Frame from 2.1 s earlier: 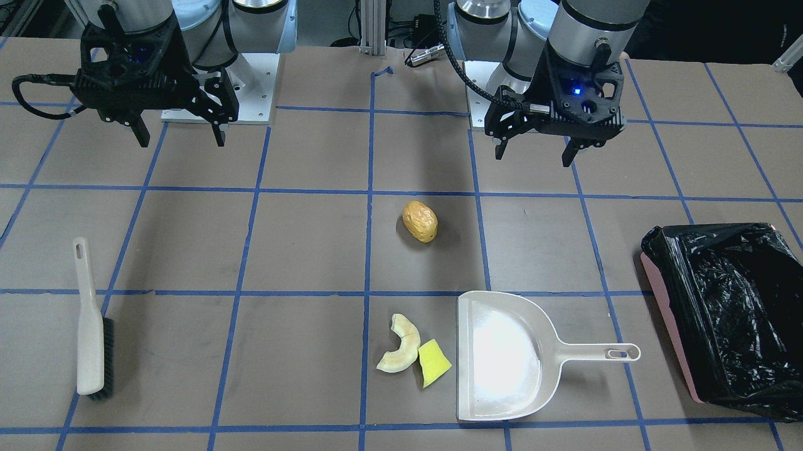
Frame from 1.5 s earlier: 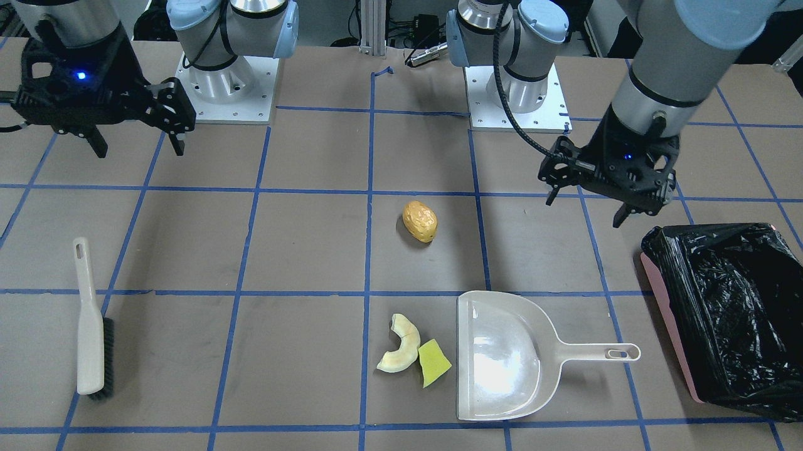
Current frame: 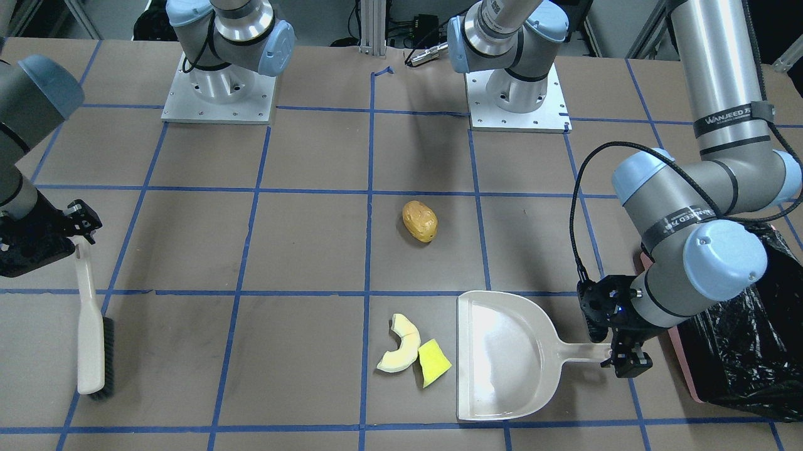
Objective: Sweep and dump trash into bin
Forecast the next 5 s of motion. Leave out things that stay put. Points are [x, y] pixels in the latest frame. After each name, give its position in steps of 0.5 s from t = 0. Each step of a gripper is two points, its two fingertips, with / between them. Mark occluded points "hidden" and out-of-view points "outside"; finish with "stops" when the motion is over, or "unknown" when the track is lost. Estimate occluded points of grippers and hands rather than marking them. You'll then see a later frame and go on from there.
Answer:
white hand brush: [92, 328] [92, 328] [97, 326] [103, 323] [121, 317] [161, 307] [200, 297] [234, 290] [265, 283] [277, 281] [292, 278]
robot's left gripper: [605, 363]/[592, 314] [605, 372]/[594, 324] [610, 369]/[598, 325] [605, 360]/[598, 332] [608, 352]/[603, 334] [611, 349]/[607, 331] [606, 349]/[602, 332] [600, 349]/[595, 332] stops
robot's right gripper: [91, 242]/[35, 264] [102, 255]/[56, 277] [103, 256]/[68, 273] [91, 262]/[76, 268] [96, 251]/[79, 257] [152, 231]/[136, 235] [198, 219]/[182, 221] [251, 212]/[236, 213] [271, 208]/[256, 208] [284, 207]/[269, 206] [298, 207]/[283, 206]

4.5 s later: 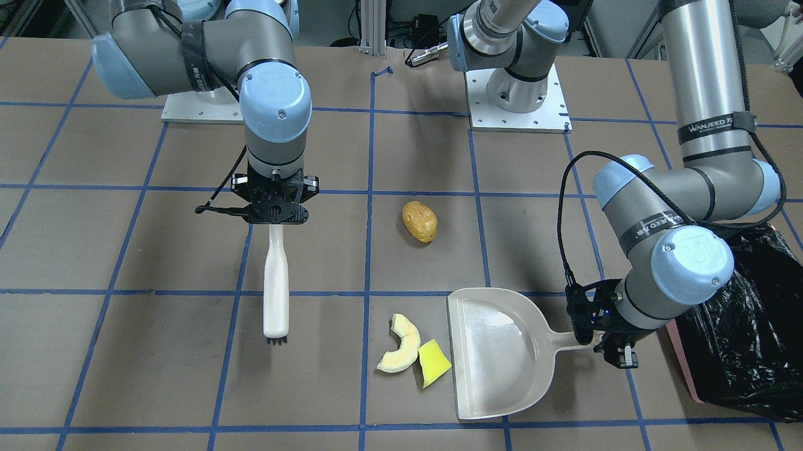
white hand brush: [276, 281] [292, 278] [322, 299] [354, 322] [389, 343] [452, 335] [466, 333] [441, 319] [374, 268] [327, 230] [322, 222]
white dustpan: [516, 352] [516, 352] [515, 351] [514, 350] [513, 348] [513, 348] [513, 344] [512, 328] [512, 286] [512, 256] [510, 249]
pale curved food slice: [401, 345] [401, 345] [403, 345] [405, 345] [411, 344] [473, 331] [499, 321] [504, 305] [503, 266] [501, 237] [500, 230]
yellow sponge piece: [434, 362] [434, 362] [435, 362] [435, 361] [440, 361] [494, 361] [515, 357] [517, 340] [515, 299] [513, 268] [512, 260]
robot's left gripper: [598, 348]/[594, 331] [598, 348]/[594, 330] [598, 348]/[594, 330] [597, 347]/[593, 330] [595, 346]/[591, 328] [595, 346]/[591, 328] [596, 344]/[592, 327] [602, 330]/[599, 313] [597, 282]/[595, 267] [584, 249]/[581, 235] [581, 233]/[578, 219]
robot's right gripper: [283, 207]/[269, 206] [297, 207]/[282, 206] [327, 215]/[313, 214] [358, 248]/[344, 247] [393, 268]/[380, 267] [451, 262]/[438, 262] [478, 257]/[465, 258] [432, 246]/[418, 246] [371, 196]/[357, 194] [342, 154]/[328, 152] [339, 150]/[325, 147]

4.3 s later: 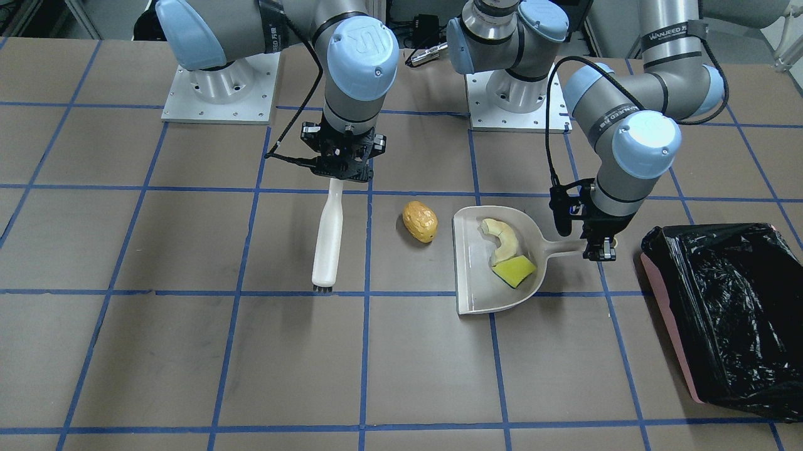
white hand brush: [329, 233] [324, 225] [319, 217] [314, 209] [349, 199] [379, 198] [424, 219] [457, 240] [411, 258] [341, 278] [264, 300]
white dustpan: [512, 258] [511, 251] [509, 244] [508, 237] [508, 237] [508, 237] [508, 237] [511, 238] [521, 243] [534, 249] [565, 254]
yellow-brown potato: [420, 222] [420, 222] [420, 222] [420, 222] [420, 222] [420, 222] [456, 233] [485, 251] [501, 261] [518, 268] [556, 274]
pale curved food slice: [502, 239] [500, 232] [499, 225] [497, 219] [497, 218] [497, 218] [498, 218] [500, 221] [509, 226] [520, 230] [548, 232]
yellow sponge piece: [513, 271] [512, 263] [511, 255] [510, 247] [509, 247] [509, 247] [512, 248] [517, 248] [532, 252] [549, 257] [585, 259]
robot's left gripper: [587, 256]/[584, 242] [581, 238]/[578, 224] [580, 229]/[577, 216] [580, 228]/[577, 215] [580, 228]/[577, 215] [580, 228]/[577, 215] [580, 229]/[577, 215] [582, 230]/[579, 217] [587, 233]/[583, 220] [586, 237]/[581, 224] [637, 235]/[628, 220]
robot's right gripper: [347, 161]/[333, 158] [339, 150]/[326, 147] [338, 150]/[325, 147] [339, 143]/[327, 139] [371, 134]/[359, 131] [409, 142]/[397, 139] [451, 164]/[439, 162] [474, 183]/[461, 182] [439, 185]/[426, 185] [381, 198]/[367, 197] [290, 218]/[275, 216]

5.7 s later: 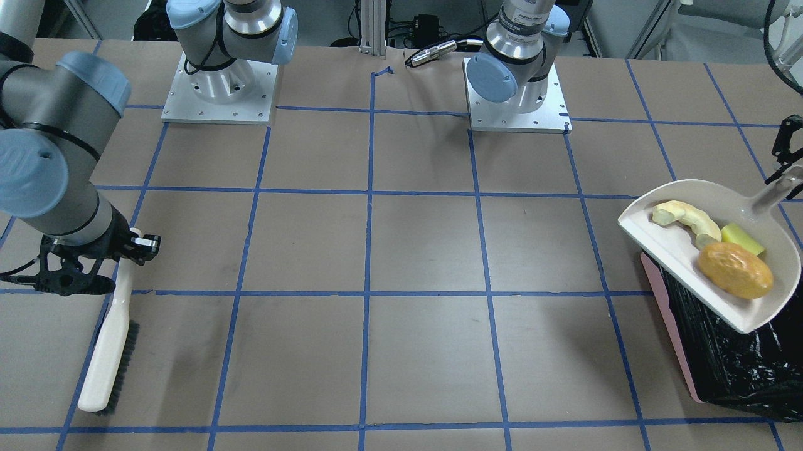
white hand brush: [109, 341] [100, 341] [90, 341] [86, 341] [87, 340] [88, 338] stops
white dustpan: [718, 249] [747, 241] [775, 232] [787, 230] [782, 237] [781, 248] [783, 246] [779, 262] [768, 282] [721, 304] [613, 338]
yellow-brown potato: [735, 269] [756, 274] [776, 278] [787, 281] hidden hidden hidden hidden hidden hidden hidden
pale curved food slice: [686, 222] [718, 223] [750, 225] [744, 256] [714, 297] [713, 302] [713, 302] [713, 302] [713, 302] hidden hidden
yellow sponge piece: [741, 239] hidden hidden hidden [784, 262] [750, 281] [723, 305] [722, 323] [725, 336] hidden [725, 336]
robot's left gripper: [786, 197]/[768, 185] outside outside outside outside outside outside outside outside outside [709, 317]/[698, 300]
robot's right gripper: [143, 260]/[126, 258] [108, 270]/[92, 270] [109, 269]/[93, 269] [110, 270]/[95, 270] [112, 271]/[96, 271] [119, 271]/[87, 271] [121, 271]/[80, 271] [116, 272]/[65, 271] [104, 254]/[41, 254] [142, 199]/[72, 199] [206, 155]/[135, 155]

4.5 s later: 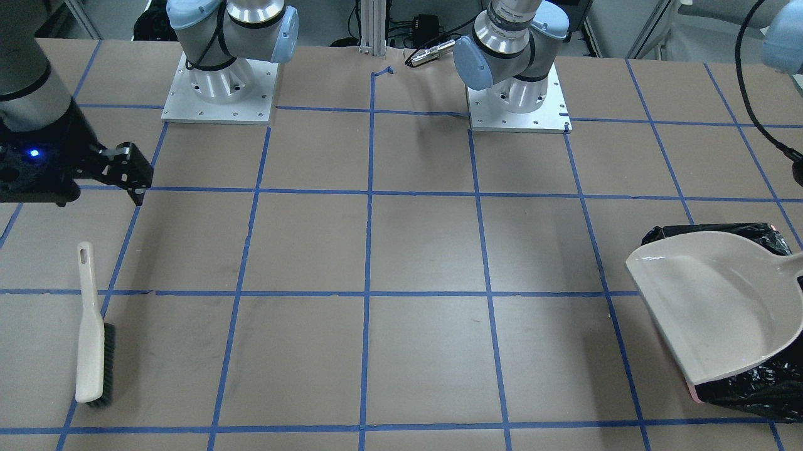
white dustpan: [725, 303] [618, 336] [559, 352] [532, 356] [522, 356] stops
robot's left gripper: outside [714, 316]/[703, 298] [626, 353]/[619, 335] [607, 359]/[603, 341] [606, 357]/[603, 339] [605, 364]/[596, 321] [585, 354]/[565, 305] [571, 330]/[534, 284] [568, 302]/[519, 264] [568, 268]/[510, 244] [568, 234]/[508, 221]
robot's right gripper: [139, 201]/[68, 202] [204, 156]/[133, 156] [220, 142]/[150, 144] stops

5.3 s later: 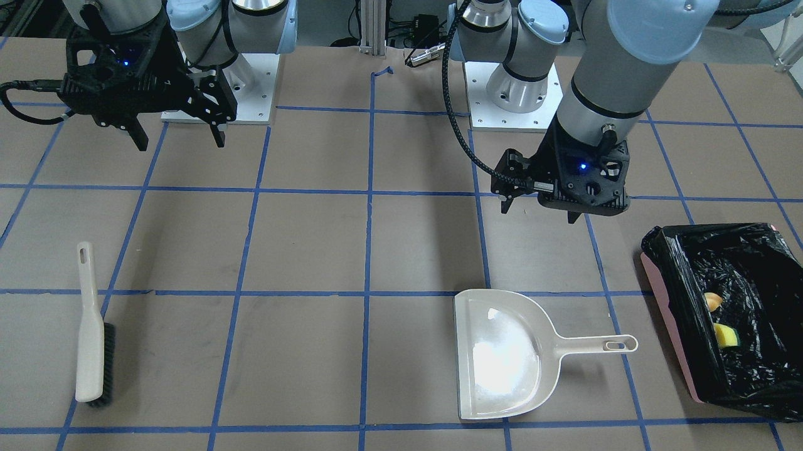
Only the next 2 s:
robot's left gripper: [565, 218]/[505, 210] [560, 203]/[501, 200] [557, 200]/[499, 197] stops

